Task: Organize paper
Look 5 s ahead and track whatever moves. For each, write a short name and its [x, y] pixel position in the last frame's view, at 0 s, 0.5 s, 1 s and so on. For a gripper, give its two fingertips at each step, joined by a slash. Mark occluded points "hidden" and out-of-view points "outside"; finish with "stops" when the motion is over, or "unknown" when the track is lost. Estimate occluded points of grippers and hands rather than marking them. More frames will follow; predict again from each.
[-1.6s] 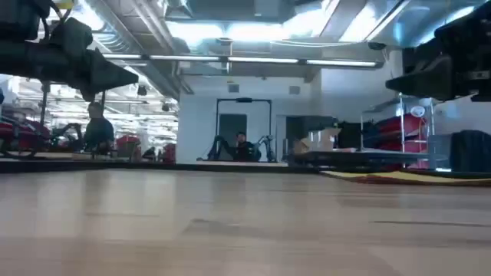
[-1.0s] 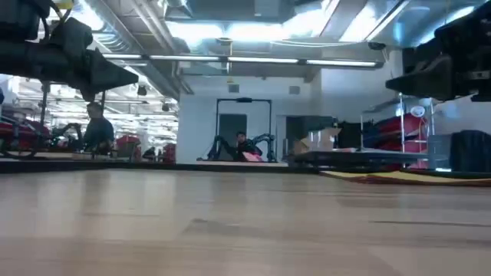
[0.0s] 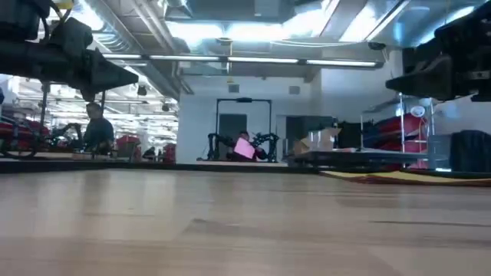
right gripper: [386, 85]/[386, 82] [392, 70]/[392, 67] [398, 54]/[397, 51] [404, 39]/[403, 36] [399, 40]/[398, 37] [380, 42]/[380, 39] [366, 46]/[366, 43] [343, 50]/[342, 48] [341, 119]/[338, 117] [369, 153]/[361, 150] [379, 167]/[371, 163]

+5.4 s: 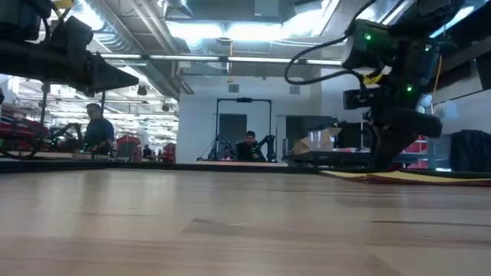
yellow paper sheet: [400, 176] [400, 177] [398, 176] [399, 176] [394, 174] [367, 162] [337, 156] [328, 170] [328, 180] [322, 180] [316, 180]
left gripper: [139, 83]/[139, 80] [139, 84]/[139, 81] [139, 84]/[139, 81] [139, 84]/[139, 81] [139, 84]/[139, 81] [139, 84]/[139, 81] [139, 84]/[139, 81] [139, 84]/[139, 81] [140, 86]/[140, 83] [142, 89]/[142, 86] [144, 93]/[144, 90]
right gripper: [377, 172]/[368, 168] [377, 183]/[369, 177] [371, 180]/[368, 177] [370, 178]/[368, 176] [362, 170]/[360, 168] [324, 133]/[321, 131] [284, 117]/[281, 114] [257, 124]/[254, 122] [260, 140]/[258, 139] [279, 159]/[276, 157] [297, 178]/[295, 176]

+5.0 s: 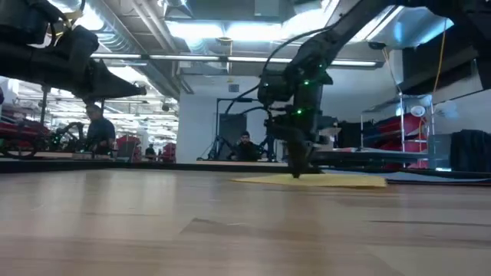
yellow paper sheet: [316, 180] [308, 180] [308, 180] [308, 180] [308, 180] [304, 180] [285, 179] [237, 177] [190, 176] [175, 176] [173, 176]
left gripper: [144, 93]/[144, 90] [148, 89]/[148, 86] [172, 91]/[172, 88] [223, 114]/[224, 111] [264, 147]/[265, 144] [259, 170]/[262, 168] [240, 176]/[243, 175] [195, 174]/[198, 174] [151, 173]/[154, 173] [178, 139]/[181, 136] [189, 167]/[194, 165]
right gripper: [297, 178]/[295, 176] [277, 148]/[275, 146] [287, 114]/[285, 112] [316, 116]/[314, 114] [334, 117]/[332, 115] [338, 120]/[336, 118] [341, 121]/[339, 119] stops

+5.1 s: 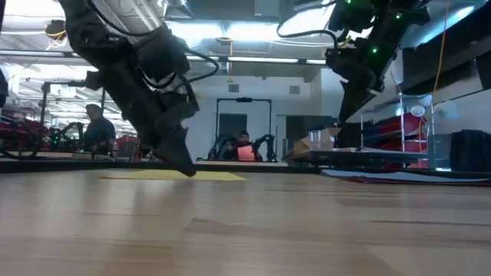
yellow paper sheet: [173, 176] [150, 175] [133, 174] [127, 174] [127, 174] [124, 174] [122, 174] [119, 174] stops
left gripper: [190, 176]/[195, 174] [162, 178]/[166, 176] [113, 170]/[117, 169] [75, 168]/[79, 168] [43, 172]/[48, 171] [38, 174]/[43, 173] [41, 176]/[46, 175] [41, 177]/[46, 176] [47, 172]/[52, 171] [114, 142]/[118, 140] [183, 107]/[186, 103]
right gripper: [342, 123]/[340, 121] [342, 123]/[340, 121] [342, 123]/[340, 121] [342, 123]/[340, 121] [342, 123]/[340, 121] [342, 123]/[340, 121] [343, 123]/[340, 121] [343, 123]/[341, 121] [344, 123]/[342, 120] [355, 126]/[351, 123] [370, 150]/[364, 147]

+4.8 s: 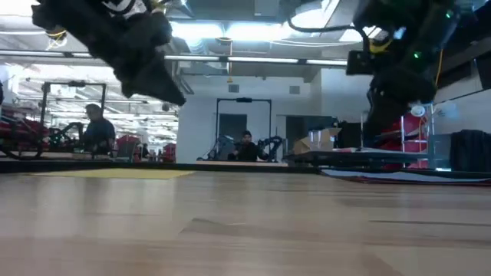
blue paper sheet: [400, 176] [400, 176] [400, 176] [400, 176] [400, 176] [400, 176] [400, 176] [400, 176] [377, 169] [348, 159] [337, 164]
left gripper: [182, 105]/[185, 102] [185, 109]/[188, 106] [186, 110]/[189, 107] [183, 113]/[186, 110] [181, 115]/[184, 112] [181, 115]/[184, 112] [180, 116]/[183, 113] [179, 117]/[182, 114] [179, 117]/[182, 114] [179, 117]/[182, 114] [196, 120]/[199, 116]
right gripper: [368, 144]/[363, 141] [372, 159]/[366, 155] [366, 176]/[361, 171] [366, 180]/[361, 176] [363, 179]/[359, 176] [346, 158]/[342, 155] [357, 166]/[352, 162] [361, 176]/[358, 173] [333, 154]/[330, 152] [298, 124]/[295, 122] [295, 110]/[292, 107]

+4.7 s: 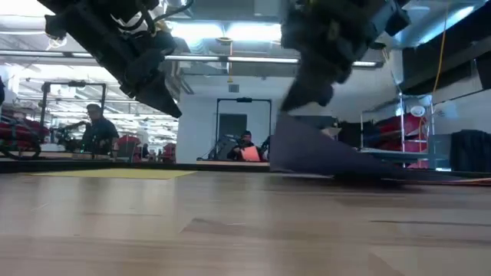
blue paper sheet: [336, 156] [338, 169] [341, 182] [341, 185] [341, 185] [324, 191] [292, 195] [201, 205] [103, 213] [47, 202] [34, 192]
left gripper: [179, 117]/[182, 114] [207, 121]/[210, 118] [236, 125]/[239, 121] [270, 148]/[274, 145] [284, 177]/[288, 174] [264, 186]/[269, 183] [230, 188]/[235, 186] [141, 192]/[147, 189] outside outside outside
right gripper: [284, 112]/[281, 110] [303, 109]/[300, 106] [322, 106]/[318, 102] [350, 130]/[346, 126] [367, 123]/[363, 119] [371, 123]/[368, 119] stops

